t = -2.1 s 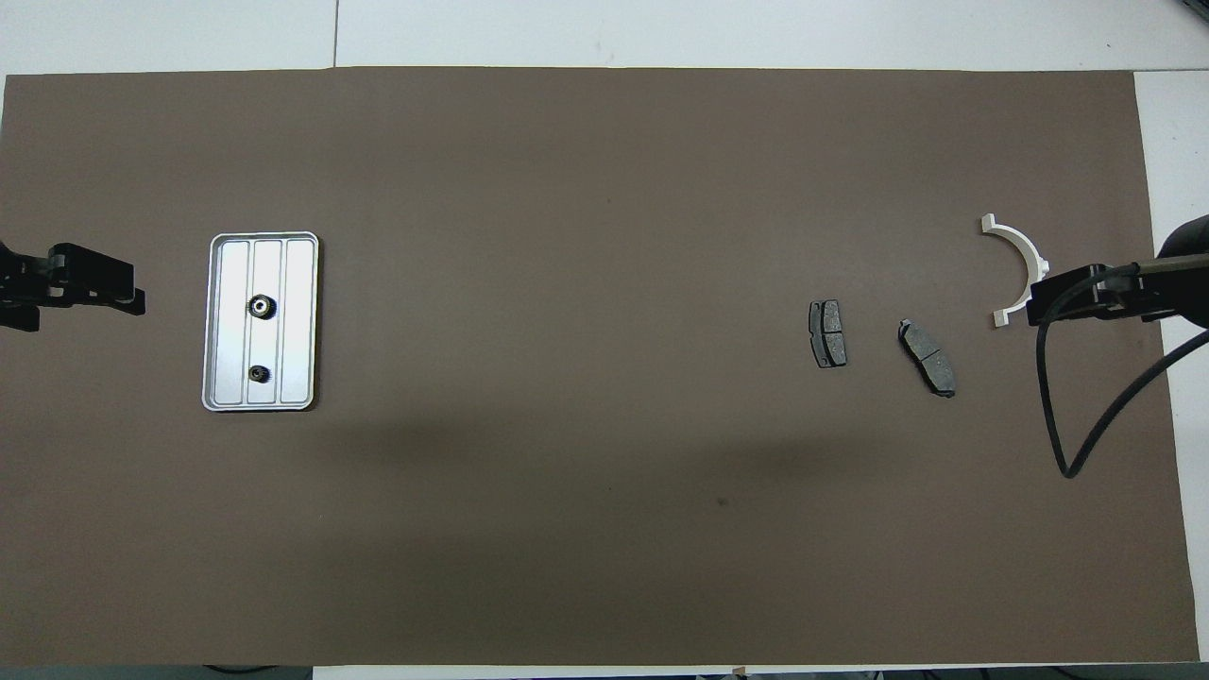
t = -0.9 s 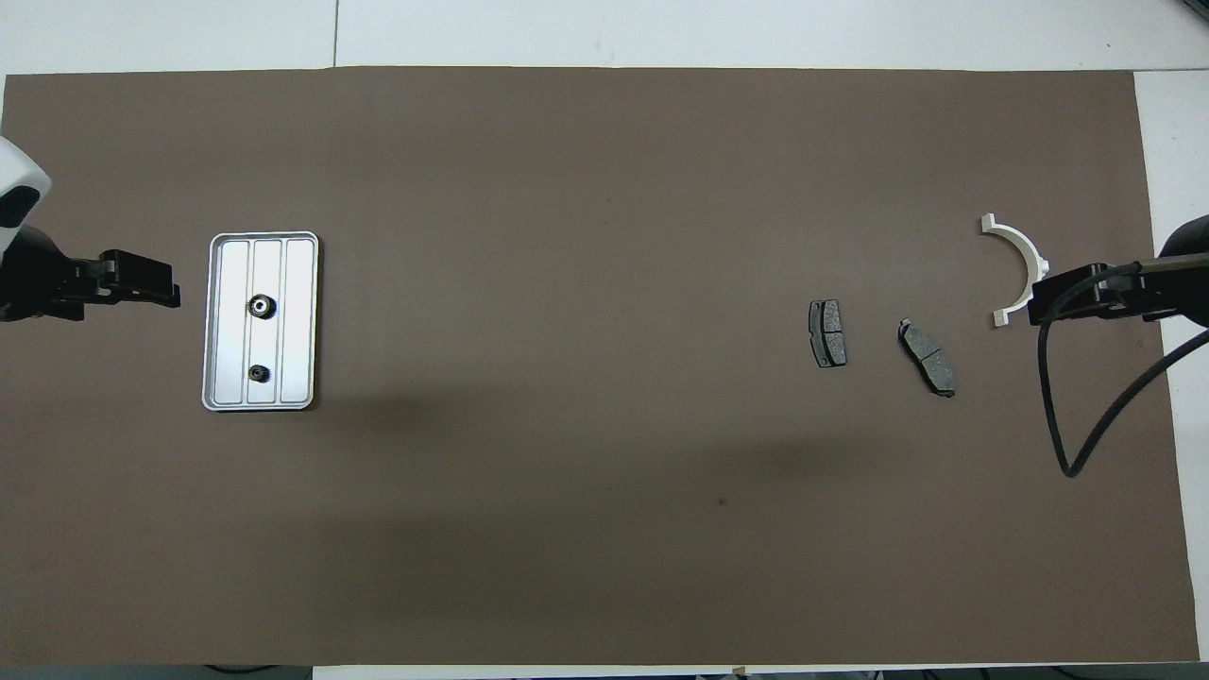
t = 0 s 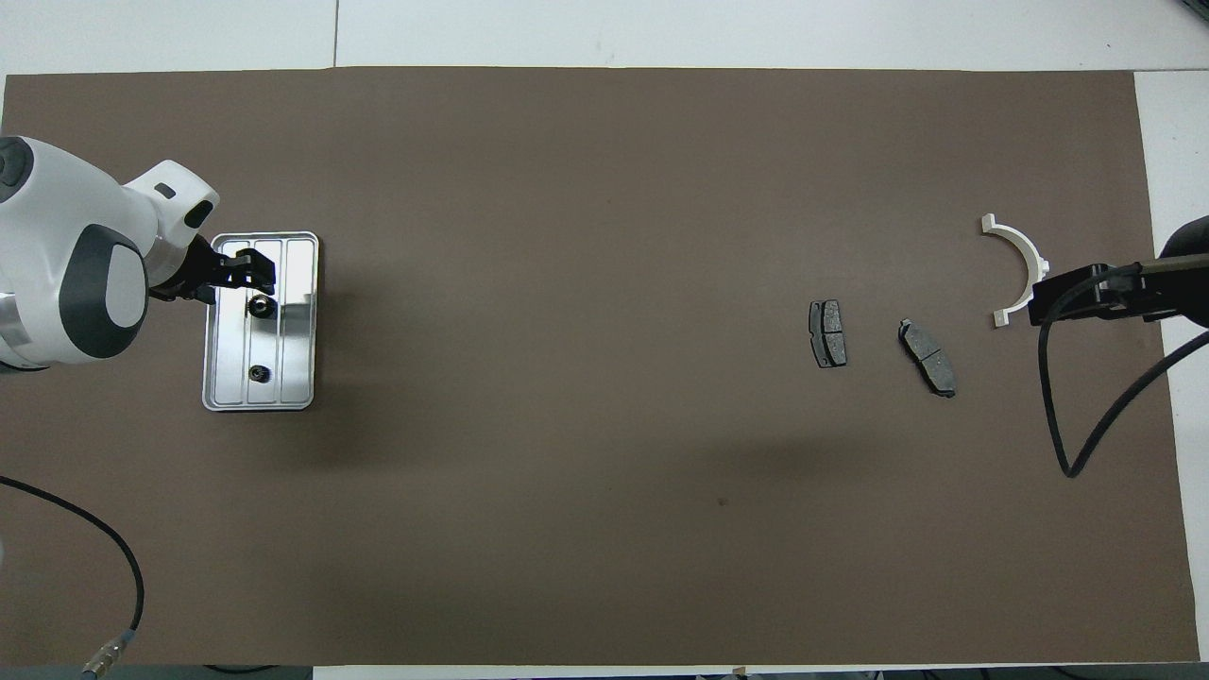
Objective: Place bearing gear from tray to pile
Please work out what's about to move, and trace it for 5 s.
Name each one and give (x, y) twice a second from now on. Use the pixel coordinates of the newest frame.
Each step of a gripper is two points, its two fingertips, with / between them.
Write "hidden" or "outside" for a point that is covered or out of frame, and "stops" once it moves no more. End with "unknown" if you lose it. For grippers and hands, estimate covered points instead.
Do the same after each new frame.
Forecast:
larger black bearing gear: (261, 306) (261, 306) (261, 306) (261, 306) (263, 303) (271, 289) (416, 276) hidden hidden hidden hidden
robot's left gripper: (264, 284)/(209, 293) (274, 303)/(232, 310) (280, 302)/(240, 310) (280, 300)/(240, 308) (279, 302)/(245, 308) (284, 288)/(261, 295) (454, 282)/(431, 294) (581, 329)/(560, 342) (570, 335)/(549, 347) (570, 335)/(545, 351) (506, 303)/(444, 335)
robot's right gripper: (1144, 308)/(1037, 312) (1144, 308)/(1037, 312) (1144, 308)/(1038, 312) (1144, 308)/(1038, 312) (1124, 316)/(1019, 320) (969, 330)/(875, 324) (890, 326)/(809, 316) (889, 325)/(808, 316) (889, 325)/(808, 316) (889, 325)/(808, 316) (857, 335)/(777, 323)

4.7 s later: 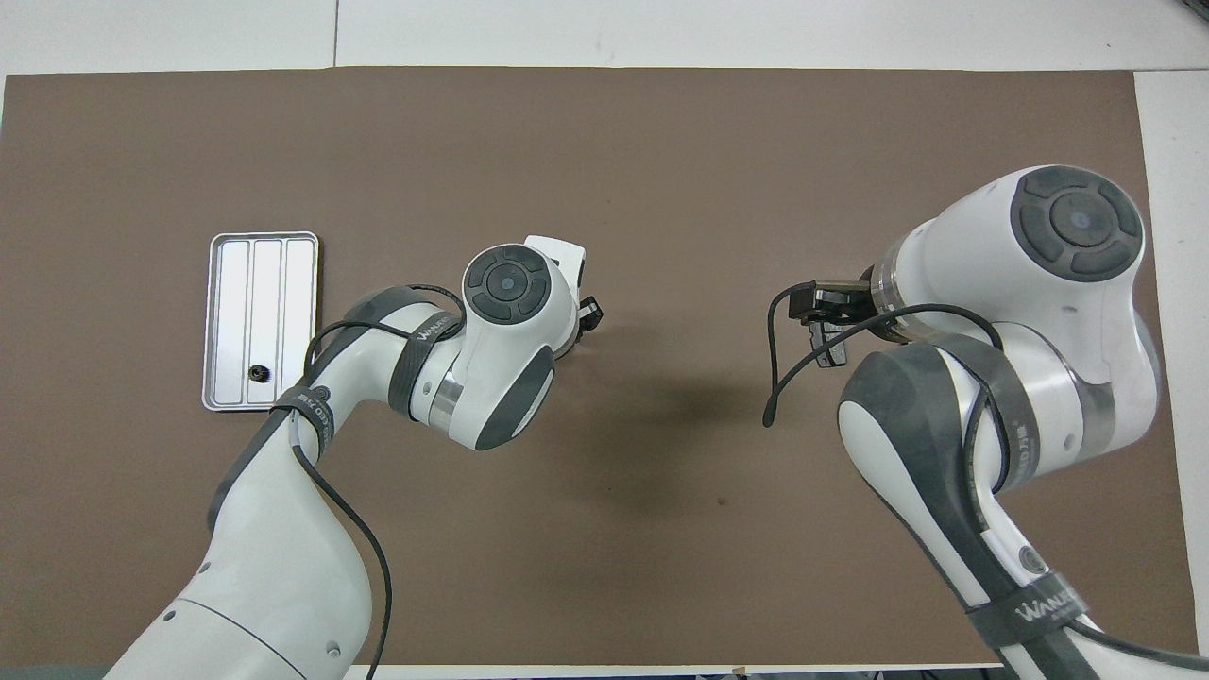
smaller black bearing gear: (259, 374) hidden (259, 374) (259, 374) (259, 374) (259, 374) (259, 374) (259, 374) (252, 366) (233, 349) (247, 325)
robot's left gripper: (566, 324)/(523, 349) (409, 315)/(342, 339) (288, 340)/(225, 351) (286, 358)/(231, 368) (279, 364)/(231, 374) (272, 368)/(231, 377) (276, 368)/(236, 377) (271, 368)/(241, 375) (265, 367)/(248, 370) (237, 340)/(219, 344) (230, 322)/(212, 327)
robot's right gripper: (887, 326)/(806, 316) (799, 346)/(722, 329) (681, 352)/(611, 325) (605, 352)/(543, 326) (594, 345)/(535, 321) (594, 346)/(536, 321) (584, 351)/(533, 324) (579, 350)/(535, 326) (570, 347)/(540, 331) (566, 345)/(545, 334) (614, 311)/(591, 300)

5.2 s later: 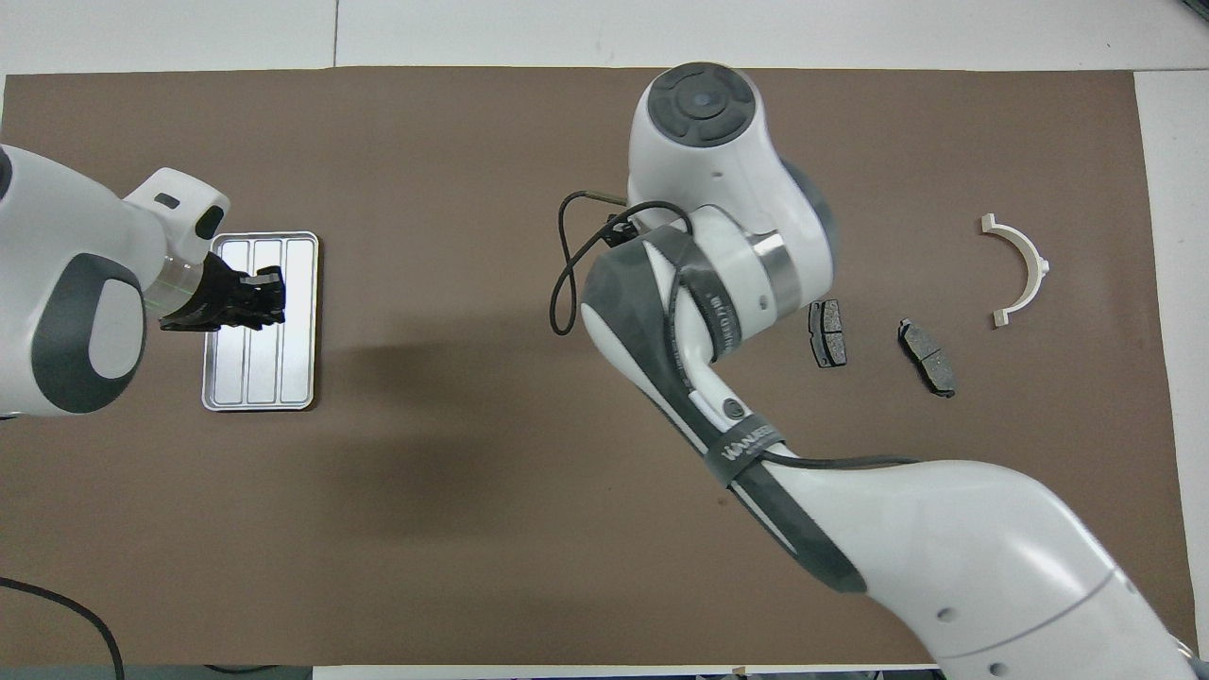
smaller black bearing gear: (265, 314) (276, 312) hidden hidden (557, 329) (557, 329) (557, 329) hidden hidden hidden hidden
robot's left gripper: (272, 313)/(254, 319) (504, 314)/(489, 322) (558, 318)/(544, 326) (568, 313)/(531, 334) (392, 270)/(321, 310) (208, 297)/(121, 335) (196, 298)/(109, 332) (196, 304)/(108, 337) (194, 304)/(106, 337) (173, 297)/(80, 329) (170, 297)/(76, 329)
robot's right gripper: (676, 278)/(649, 269) (888, 210)/(859, 216) (929, 219)/(904, 226) (910, 231)/(887, 237) (918, 229)/(881, 238) (846, 250)/(773, 255) (665, 334)/(593, 317) (599, 342)/(534, 323) (597, 342)/(536, 320) (587, 344)/(532, 323) (572, 338)/(545, 327)

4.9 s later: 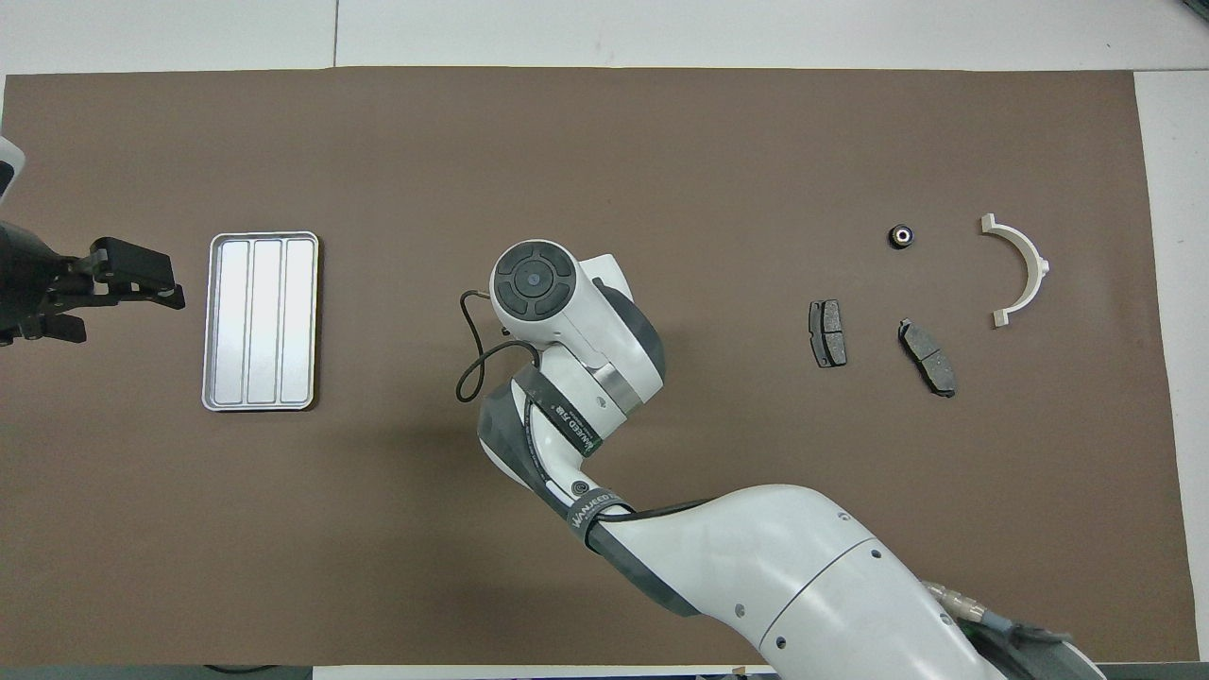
robot's right gripper: (579, 341)/(539, 326) (566, 335)/(551, 329) (622, 309)/(605, 304) (802, 219)/(782, 220) (847, 223)/(830, 226) (841, 228)/(825, 230) (857, 223)/(809, 232) (885, 212)/(820, 222) (921, 202)/(852, 210) (1017, 231)/(929, 239) (1123, 355)/(1014, 364)

